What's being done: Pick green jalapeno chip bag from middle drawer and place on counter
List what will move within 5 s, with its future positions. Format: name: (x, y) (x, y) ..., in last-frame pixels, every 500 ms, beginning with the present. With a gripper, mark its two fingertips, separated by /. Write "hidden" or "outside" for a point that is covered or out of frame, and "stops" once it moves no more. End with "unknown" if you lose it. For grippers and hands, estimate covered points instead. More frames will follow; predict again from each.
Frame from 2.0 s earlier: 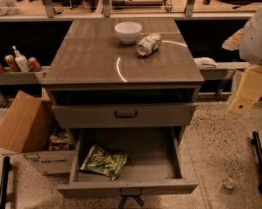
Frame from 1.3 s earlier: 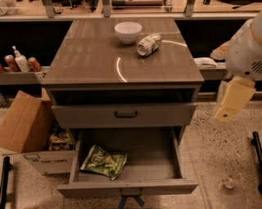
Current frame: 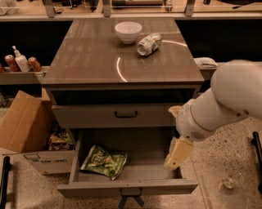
robot gripper with yellow fingers: (167, 167)/(169, 110) (162, 175)/(165, 124) (151, 179)/(159, 134) (150, 177)/(158, 133) (148, 174)/(157, 131) (140, 172)/(150, 133) (131, 169)/(142, 135) (123, 170)/(136, 137) (116, 170)/(129, 139) (109, 171)/(123, 140) (105, 173)/(118, 142)

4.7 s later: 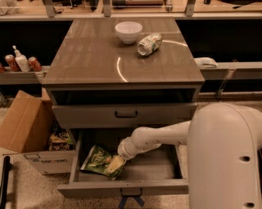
green jalapeno chip bag: (104, 162) (104, 162) (103, 162) (103, 161) (106, 155) (112, 153) (119, 151) (127, 144) (137, 127) (147, 109) (154, 98)
robot gripper with yellow fingers: (107, 172)/(121, 140) (104, 174)/(116, 144) (105, 172)/(113, 152) (108, 167)/(112, 158) (113, 160)/(116, 153) (121, 157)/(123, 151) (128, 155)/(130, 148) (137, 149)/(139, 142) (147, 133)/(149, 125) (158, 117)/(160, 109) (165, 107)/(167, 99)

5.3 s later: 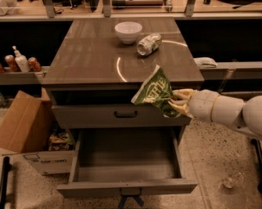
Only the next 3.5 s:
green jalapeno chip bag: (157, 93) (161, 73) (161, 50) (158, 36) (154, 33) (149, 42) (145, 67) (145, 67)
robot gripper with yellow fingers: (168, 102)/(171, 94) (172, 83)/(175, 74) (173, 62)/(176, 53) (170, 47)/(173, 38) (165, 43)/(169, 35) (159, 47)/(169, 32) (153, 62)/(178, 24) (157, 66)/(185, 26)

